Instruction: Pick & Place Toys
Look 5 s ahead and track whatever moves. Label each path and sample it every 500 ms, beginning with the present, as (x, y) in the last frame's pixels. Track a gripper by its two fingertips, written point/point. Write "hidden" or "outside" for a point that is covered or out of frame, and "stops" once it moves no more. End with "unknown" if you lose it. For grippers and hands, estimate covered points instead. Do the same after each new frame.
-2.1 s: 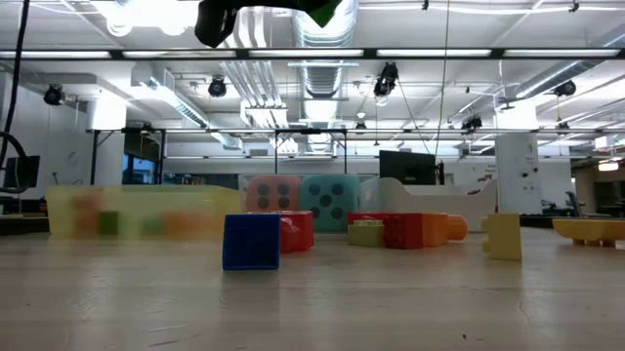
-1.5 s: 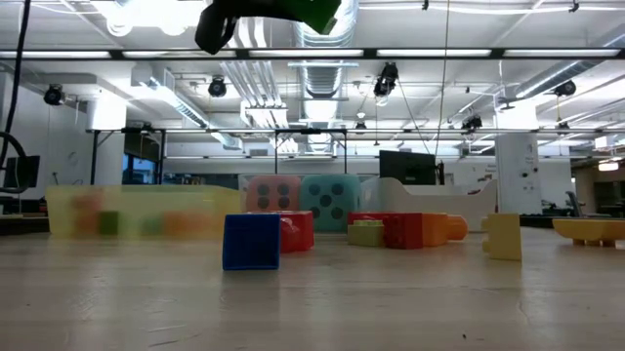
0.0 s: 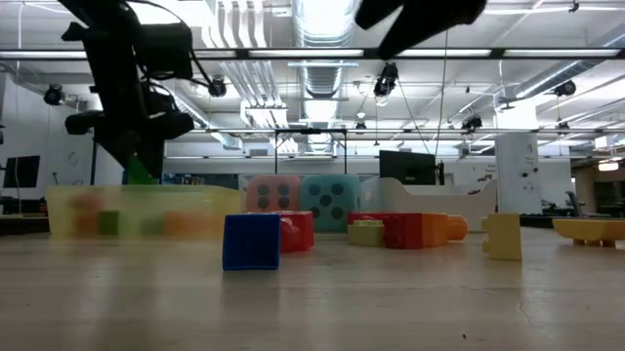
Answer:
green block: (141, 175) (140, 189) (153, 193) (166, 196) (172, 202) (166, 211) (159, 218) (154, 222) stops
robot's left gripper: (138, 174)/(153, 176) (134, 189)/(150, 189) (138, 199)/(154, 200) (156, 196)/(171, 196) (175, 202)/(190, 201) (171, 209)/(193, 207) (169, 209)/(193, 206) (185, 180)/(198, 177) (87, 77)/(67, 51) outside outside
robot's right gripper: (362, 30)/(381, 59) (375, 70)/(397, 93) (376, 73)/(396, 94) (376, 72)/(396, 93) (378, 74)/(397, 95) (378, 70)/(398, 97) (380, 70)/(398, 98) (387, 70)/(403, 99) (390, 71)/(402, 98) (388, 65)/(397, 92) (390, 60)/(397, 88)

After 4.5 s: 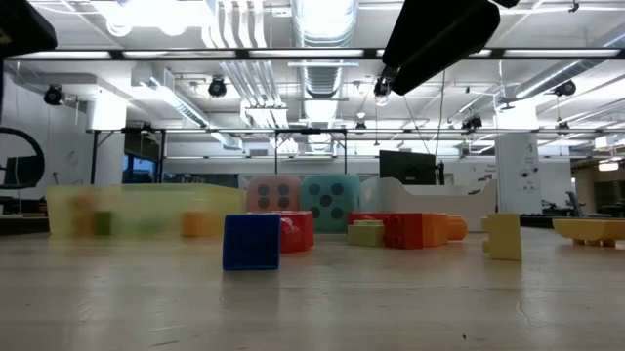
yellow block: hidden hidden hidden hidden hidden hidden (1, 241) (95, 184) (189, 127) (167, 161) (149, 184)
robot's left gripper: outside outside outside outside outside outside outside (97, 79)/(93, 72) (185, 130)/(191, 128) (165, 160)/(172, 160) (150, 183)/(158, 185)

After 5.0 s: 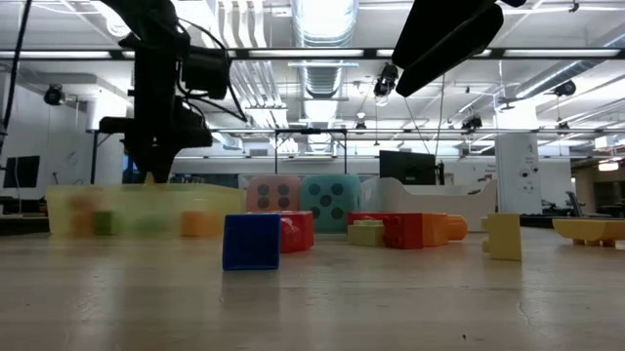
yellow block: (149, 184) (148, 196) (146, 209) (145, 218) hidden hidden hidden hidden hidden hidden hidden
yellow block: (503, 237) (503, 237) (503, 237) (503, 237) (503, 237) (503, 237) (503, 237) (503, 237) (503, 237) (503, 237) (493, 224)
robot's left gripper: (150, 183)/(158, 185) (138, 207)/(144, 209) (147, 222)/(155, 223) (147, 222)/(155, 223) (131, 220)/(160, 224) (135, 180)/(165, 181) (151, 126)/(160, 107) (108, 110)/(106, 81) (106, 112)/(104, 86) (107, 111)/(95, 85) (108, 110)/(95, 85)
robot's right gripper: (399, 65)/(402, 93) (403, 63)/(405, 94) (404, 64)/(405, 94) (405, 66)/(406, 96) (405, 66)/(406, 96) (405, 67)/(405, 96) (423, 97)/(431, 116) (459, 178)/(515, 187) (456, 186)/(542, 202) (441, 235)/(535, 246) (483, 256)/(526, 257)

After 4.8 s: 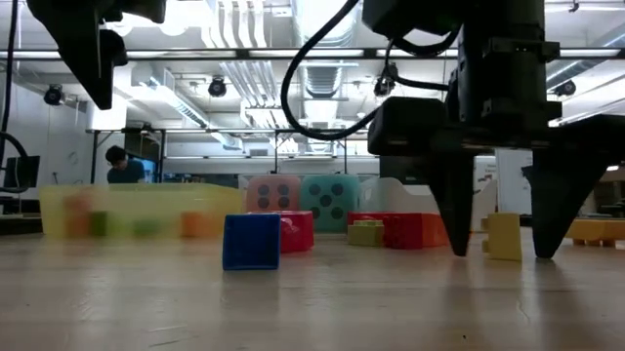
yellow block: (503, 237) (479, 206) (455, 174) (436, 149) hidden hidden hidden hidden hidden hidden hidden
robot's left gripper: (108, 110)/(95, 85) (109, 110)/(95, 84) (131, 103)/(123, 70) (209, 11)/outside outside outside outside outside outside outside outside
robot's right gripper: (463, 261)/(538, 264) (483, 252)/(502, 253) (491, 252)/(507, 252) (413, 89)/(420, 103) outside outside outside outside outside outside outside

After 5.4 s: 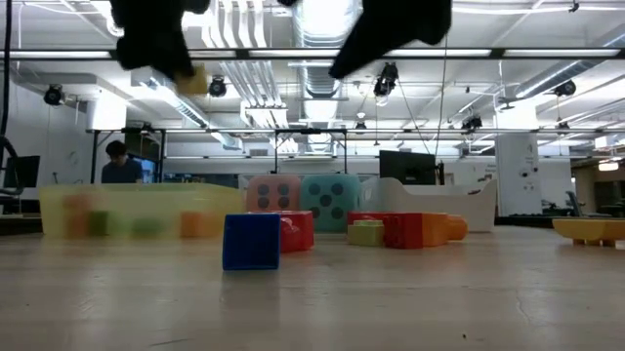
yellow block: (191, 80) (183, 132) (179, 157) (186, 169) (177, 196) (171, 213) hidden hidden hidden hidden hidden
robot's left gripper: (187, 84)/(190, 77) (180, 134)/(185, 132) (169, 165)/(174, 165) (181, 170)/(186, 169) (176, 201)/(180, 201) (173, 216)/(179, 217) (169, 216)/(181, 217) (164, 217)/(188, 217) (153, 202)/(175, 204) (192, 140)/(192, 123) (217, 142)/(201, 126)
robot's right gripper: (290, 7)/(336, 75) (339, 97)/(366, 126) (317, 93)/(352, 104) (320, 97)/(350, 104) (323, 102)/(352, 107) (324, 103)/(352, 109) (324, 103)/(352, 109) (324, 103)/(352, 109) (325, 104)/(352, 109) (349, 119)/(371, 113) (413, 161)/(428, 142)

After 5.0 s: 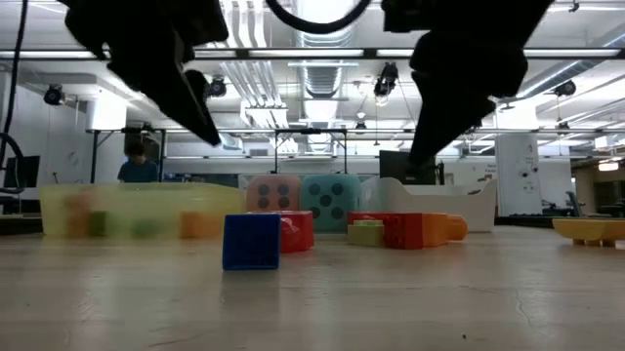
red block: (283, 231) (283, 231) (283, 231) (282, 231) (281, 232) (279, 232) (248, 135) (182, 112) (162, 145) (142, 177) (122, 210)
robot's left gripper: (217, 142)/(201, 126) (267, 173)/(243, 172) (277, 206)/(253, 203) (279, 229)/(244, 234) (275, 244)/(246, 252) (266, 245)/(248, 249) (242, 153)/(227, 145) (177, 120)/(185, 119) (130, 186)/(143, 187) (125, 203)/(140, 204) (122, 223)/(137, 226)
robot's right gripper: (413, 161)/(428, 142) (405, 120)/(417, 134) (407, 99)/(417, 122) (401, 88)/(410, 115) (403, 89)/(411, 116) (403, 90)/(411, 117) (403, 91)/(411, 117) (402, 89)/(410, 116) (400, 86)/(408, 114) (399, 84)/(407, 113) (399, 80)/(407, 112)

